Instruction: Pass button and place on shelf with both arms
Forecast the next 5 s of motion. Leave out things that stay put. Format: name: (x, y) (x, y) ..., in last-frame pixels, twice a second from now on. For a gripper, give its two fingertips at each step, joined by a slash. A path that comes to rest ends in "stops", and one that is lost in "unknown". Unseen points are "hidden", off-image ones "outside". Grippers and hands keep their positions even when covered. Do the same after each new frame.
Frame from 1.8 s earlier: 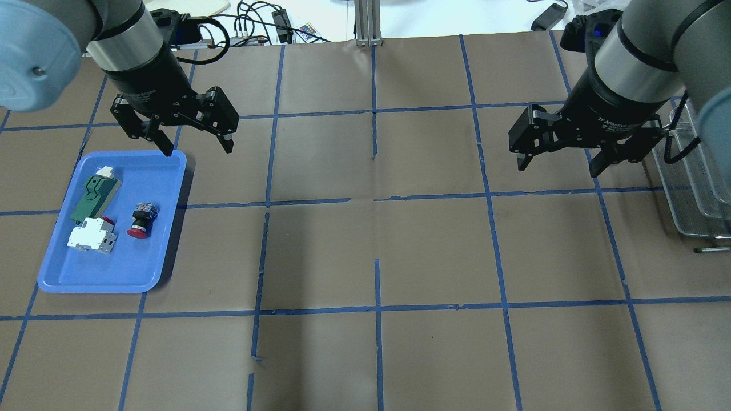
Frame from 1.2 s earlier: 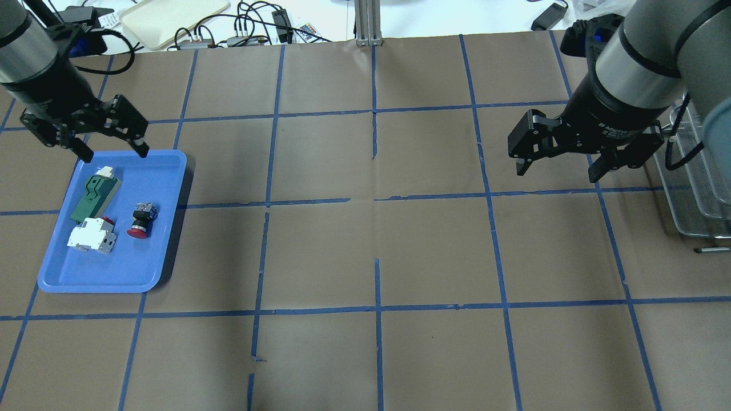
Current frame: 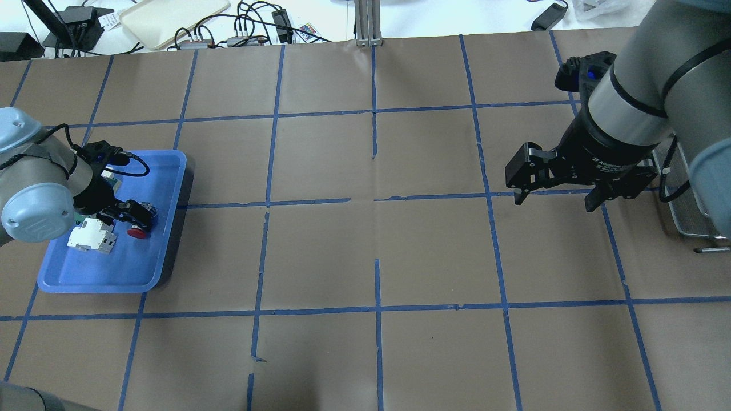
red push button: (142, 219) (141, 220) (141, 220) (141, 203) (155, 183) (191, 168) (254, 156) (317, 148) (341, 140) (357, 134) (364, 133)
robot's left gripper: (113, 222)/(149, 228) (120, 229)/(156, 232) (130, 232)/(151, 234) (128, 221)/(143, 225) (137, 192)/(148, 203) (175, 174)/(179, 189) (244, 151)/(244, 169) (311, 147)/(308, 169) (339, 141)/(337, 165) (348, 136)/(346, 161) (353, 137)/(351, 162)
robot's right gripper: (520, 197)/(585, 204) (519, 199)/(583, 207) (518, 198)/(582, 206) (519, 195)/(583, 203) (520, 193)/(584, 201) (523, 189)/(587, 198) (532, 160)/(596, 183) (543, 125)/(602, 166) (532, 106)/(576, 159) (509, 87)/(533, 153) (464, 74)/(471, 144)

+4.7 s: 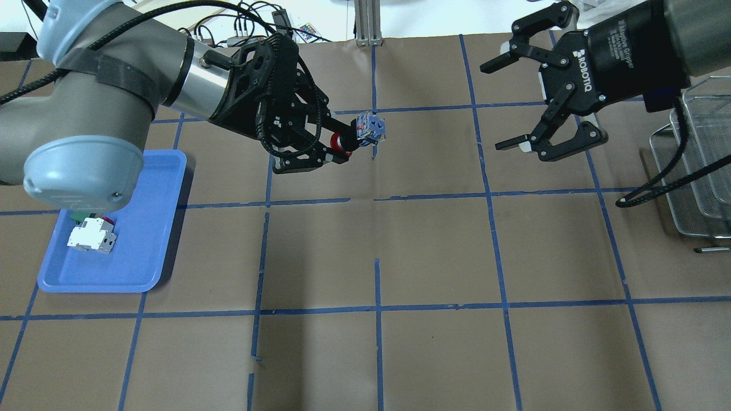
red push button: (359, 132) (369, 133) (372, 131) (373, 129) (379, 139) stops
robot's left gripper: (349, 136)/(347, 161) (358, 137)/(356, 162) (361, 135)/(360, 160) (362, 134)/(361, 158) (368, 142)/(367, 166) stops
robot's right gripper: (485, 75)/(499, 145) (455, 78)/(459, 146) (436, 97)/(441, 162) (407, 106)/(414, 168) (395, 109)/(400, 170) stops

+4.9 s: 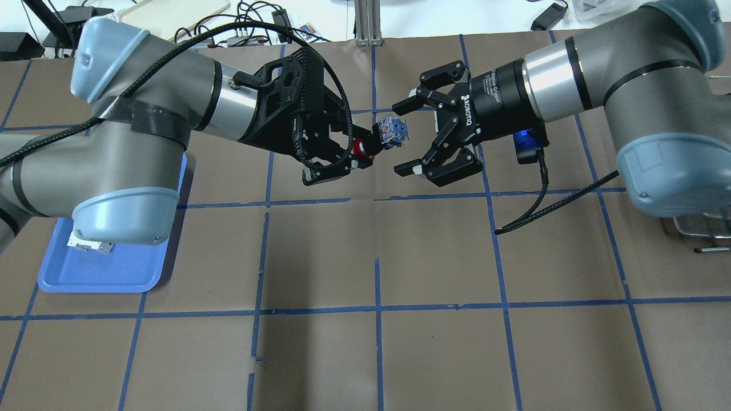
red push button: (380, 138) (379, 140) (380, 139) (383, 136) (405, 132) (460, 127) (579, 132) (704, 138) hidden hidden hidden
robot's left gripper: (369, 140)/(370, 165) (369, 140)/(370, 165) (373, 139)/(374, 165) (368, 122)/(370, 177) (352, 124)/(361, 175) (301, 108)/(323, 151) (237, 92)/(275, 124) (196, 113)/(244, 126) (186, 153)/(240, 145) (159, 162)/(217, 147) (135, 166)/(197, 152)
robot's right gripper: (397, 113)/(398, 168) (390, 123)/(391, 156) (389, 124)/(390, 150) (389, 122)/(389, 148) (409, 117)/(409, 142) (466, 112)/(470, 137) (574, 119)/(588, 140) (705, 129)/(729, 143) outside outside outside

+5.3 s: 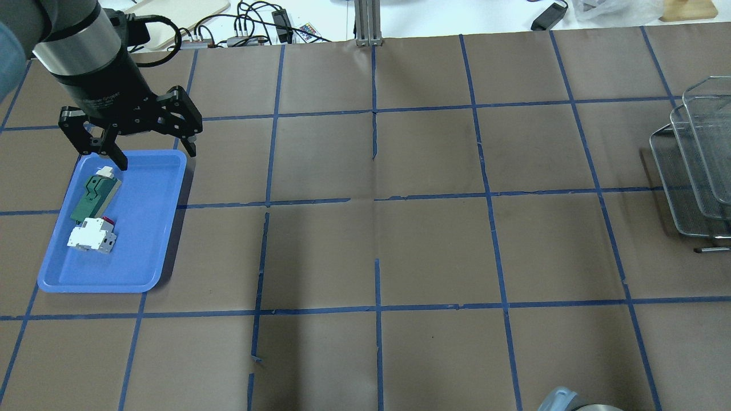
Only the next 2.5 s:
robot's right gripper: outside outside outside (600, 150)/(661, 180) (521, 183)/(585, 193) (529, 194)/(594, 194)

